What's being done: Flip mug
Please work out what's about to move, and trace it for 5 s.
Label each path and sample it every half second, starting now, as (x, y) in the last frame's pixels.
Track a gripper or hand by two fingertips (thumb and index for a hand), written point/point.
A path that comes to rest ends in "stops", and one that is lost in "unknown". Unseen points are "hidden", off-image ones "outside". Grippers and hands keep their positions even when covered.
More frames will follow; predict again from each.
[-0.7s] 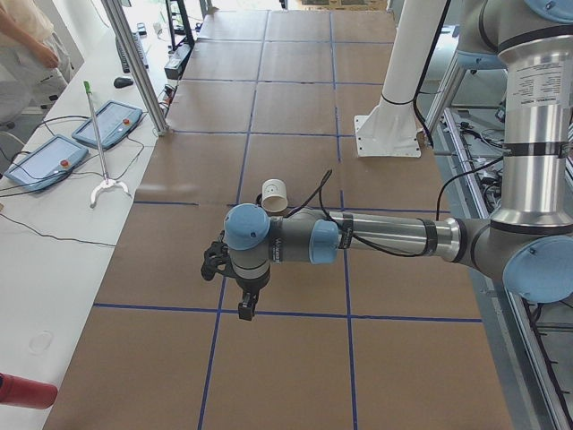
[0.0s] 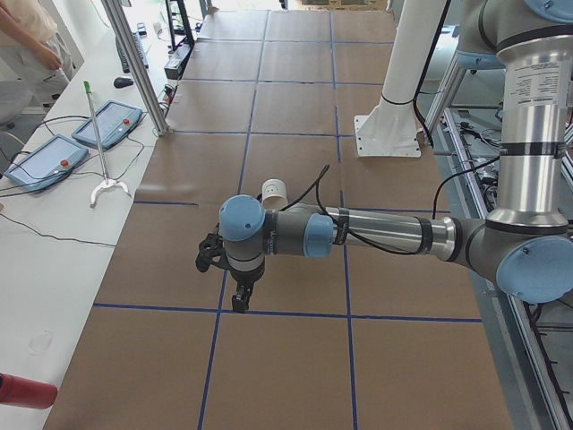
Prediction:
white mug with black handle: (273, 195) hidden hidden (273, 195) (273, 195) (273, 195) (273, 195) (272, 190) (269, 170) (266, 153) (267, 140)
black robot gripper: (239, 313)/(241, 308) (235, 280)/(237, 276) (234, 248)/(236, 244) (256, 214)/(258, 210) (262, 205)/(264, 202) (268, 196)/(270, 194) (271, 191)/(274, 189) (271, 185)/(273, 183) (268, 168)/(271, 167) (265, 152)/(267, 149) (266, 136)/(268, 133)

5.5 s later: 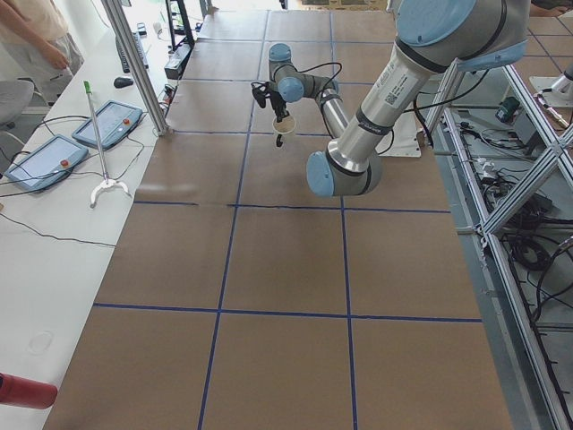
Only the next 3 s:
black robot gripper: (280, 122)/(286, 118) (284, 123)/(289, 119) (289, 124)/(292, 119) (270, 134)/(272, 130) (258, 187)/(259, 183) (249, 252)/(251, 247) (241, 311)/(243, 306)
human hand on the left: (69, 62)/(65, 69) (71, 61)/(67, 68) (72, 60)/(69, 67) (82, 61)/(77, 69) (75, 65)/(71, 73) (63, 70)/(60, 78) (52, 74)/(49, 83)
human hand on the right: outside outside outside (83, 31)/(88, 37) (79, 34)/(84, 39) (74, 37)/(79, 41) (69, 39)/(74, 44)

